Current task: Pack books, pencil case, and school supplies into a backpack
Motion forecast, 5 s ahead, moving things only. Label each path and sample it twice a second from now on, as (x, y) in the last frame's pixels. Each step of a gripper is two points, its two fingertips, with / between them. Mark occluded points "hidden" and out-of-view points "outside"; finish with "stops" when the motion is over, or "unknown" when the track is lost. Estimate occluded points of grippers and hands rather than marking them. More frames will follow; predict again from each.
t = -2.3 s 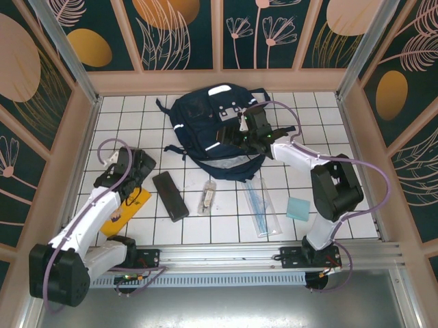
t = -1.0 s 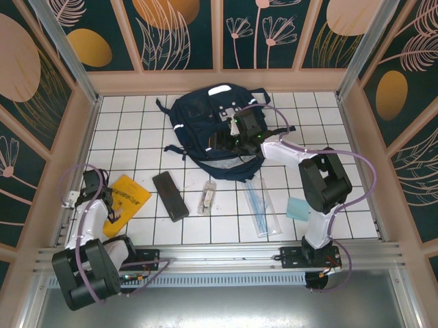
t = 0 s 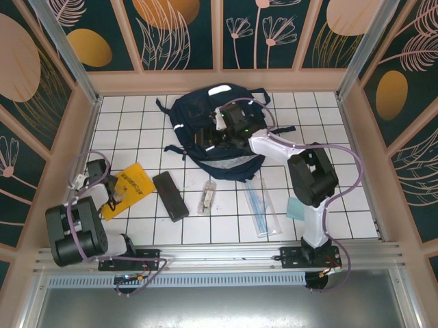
yellow book: (124, 191) (142, 167) (159, 160) (159, 160) (160, 160) (163, 160) (168, 160) stops
black pencil case: (170, 196) (178, 195) (183, 195) (183, 195) (183, 195) (185, 196) (187, 198) stops
left gripper: (120, 191)/(115, 198) (134, 150)/(129, 157) (143, 111)/(146, 116) (147, 151)/(149, 156) (149, 158)/(150, 162) (155, 155)/(157, 159) (162, 150)/(165, 154) (168, 147)/(170, 151) stops
right gripper: (195, 134)/(196, 144) (176, 136)/(179, 147) (165, 130)/(168, 139) (167, 148)/(171, 159) (168, 150)/(172, 160) (172, 150)/(176, 160) (178, 150)/(182, 159) (178, 154)/(182, 163) (176, 154)/(179, 163) (172, 150)/(174, 159) (172, 150)/(174, 158)

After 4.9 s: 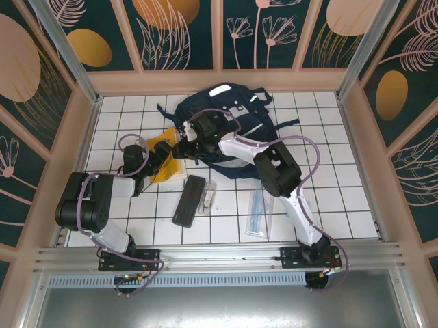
yellow book: (167, 158) (167, 158) (166, 158) (165, 152) (167, 149) (171, 147) (175, 143) (162, 124) (168, 124) (182, 120) (196, 115)
left gripper: (168, 145)/(171, 149) (167, 144)/(170, 148) (165, 143)/(168, 148) (147, 141)/(150, 145) (148, 144)/(150, 149) (155, 147)/(157, 151) (163, 148)/(166, 152) (151, 128)/(155, 131) (158, 129)/(162, 132) (164, 124)/(170, 129) (169, 119)/(178, 126)
right gripper: (172, 150)/(174, 158) (171, 149)/(173, 156) (170, 148)/(172, 155) (165, 137)/(166, 144) (170, 135)/(172, 141) (182, 136)/(183, 142) (194, 137)/(195, 142) (190, 128)/(191, 133) (174, 135)/(175, 140) (190, 132)/(192, 137) (207, 129)/(208, 134)

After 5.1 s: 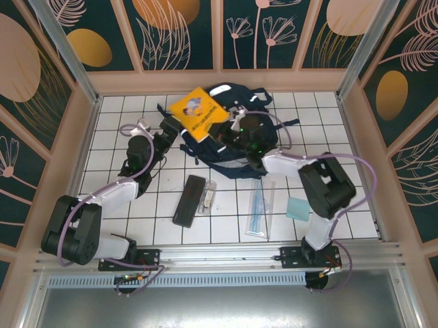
yellow book: (199, 114) (266, 95) (309, 121) (307, 123) (286, 126) (261, 130) (241, 133) hidden hidden hidden hidden
left gripper: (170, 118)/(180, 126) (227, 124)/(228, 134) (249, 149)/(244, 157) (241, 155)/(238, 159) (238, 143)/(237, 147) (237, 127)/(236, 132) (235, 115)/(236, 119) (234, 113)/(235, 118) (232, 112)/(233, 118) (214, 117)/(217, 125) (199, 127)/(203, 136)
right gripper: (210, 128)/(211, 134) (270, 117)/(268, 122) (305, 139)/(303, 144) (304, 141)/(302, 146) (287, 139)/(285, 144) (266, 137)/(265, 141) (248, 135)/(248, 140) (247, 135)/(247, 142) (255, 131)/(253, 140) (240, 141)/(237, 151) (223, 149)/(221, 159)

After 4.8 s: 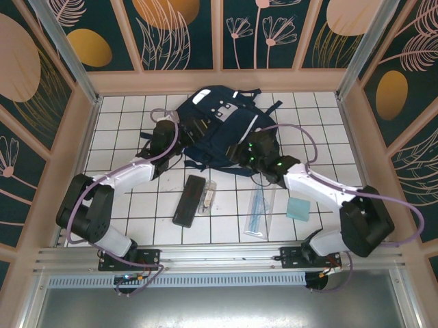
navy backpack: (227, 130) (225, 130) (225, 127) (225, 127) (225, 127) (226, 126) (227, 125) (225, 124) (220, 121) stops
left gripper: (203, 120)/(207, 130) (194, 138)/(198, 145) (193, 143)/(195, 146) (194, 142)/(196, 145) stops
right gripper: (230, 148)/(228, 158) (213, 152)/(211, 161) (208, 155)/(206, 165) (205, 158)/(203, 166) (204, 162)/(204, 169) (212, 171)/(213, 176) (217, 171)/(217, 178) (207, 158)/(207, 167) (204, 158)/(204, 164) (211, 163)/(212, 168) (223, 165)/(224, 170)

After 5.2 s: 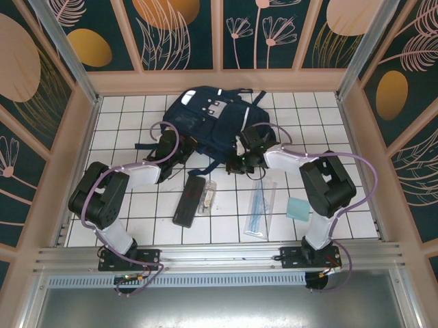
navy backpack: (218, 122) (219, 125) (220, 127) (221, 130) (223, 129) (224, 128) (226, 124) (223, 121) (217, 121) (212, 123) (208, 125)
clear pouch with blue rulers: (260, 208) (261, 211) (261, 214) stops
left gripper: (194, 140)/(196, 143) (191, 138)/(194, 142) (189, 135)/(193, 141) (186, 133)/(192, 140) (190, 135)/(194, 141) (194, 137)/(197, 142) (197, 128)/(199, 132) (194, 125)/(196, 129) (186, 131)/(189, 136) (179, 139)/(183, 142) (176, 144)/(179, 147)
right gripper: (227, 166)/(229, 171) (218, 161)/(219, 167) (209, 157)/(210, 164) (199, 152)/(201, 161) (224, 154)/(226, 160) (249, 155)/(251, 160) (247, 152)/(249, 159) (227, 148)/(229, 157) (206, 144)/(208, 153) (205, 151)/(208, 158) (231, 158)/(233, 163)

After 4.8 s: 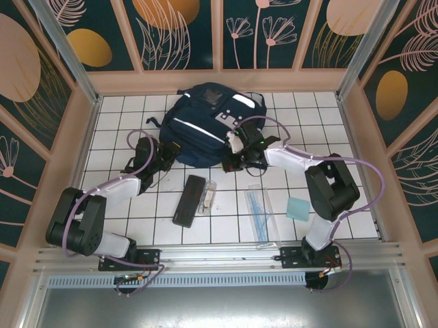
navy backpack: (210, 125) (206, 126) (204, 127) (202, 130) (201, 131) (201, 131) (201, 131) (201, 131) (203, 131) (208, 129) (214, 128)
left gripper: (177, 143)/(179, 147) (175, 145)/(178, 148) (170, 140)/(174, 145) (163, 126)/(170, 135) (167, 127)/(174, 137) (171, 132)/(178, 140) (174, 135)/(180, 143) (174, 135)/(180, 143) (175, 134)/(181, 142) (181, 133)/(187, 141) (186, 131)/(192, 140)
right gripper: (223, 165)/(225, 170) (242, 147)/(244, 152) (240, 144)/(241, 150) (241, 130)/(241, 139) (237, 123)/(237, 133) (230, 126)/(231, 136) (224, 132)/(225, 139) (229, 136)/(231, 141) (230, 141)/(231, 146) (229, 138)/(230, 145) (228, 135)/(229, 144)

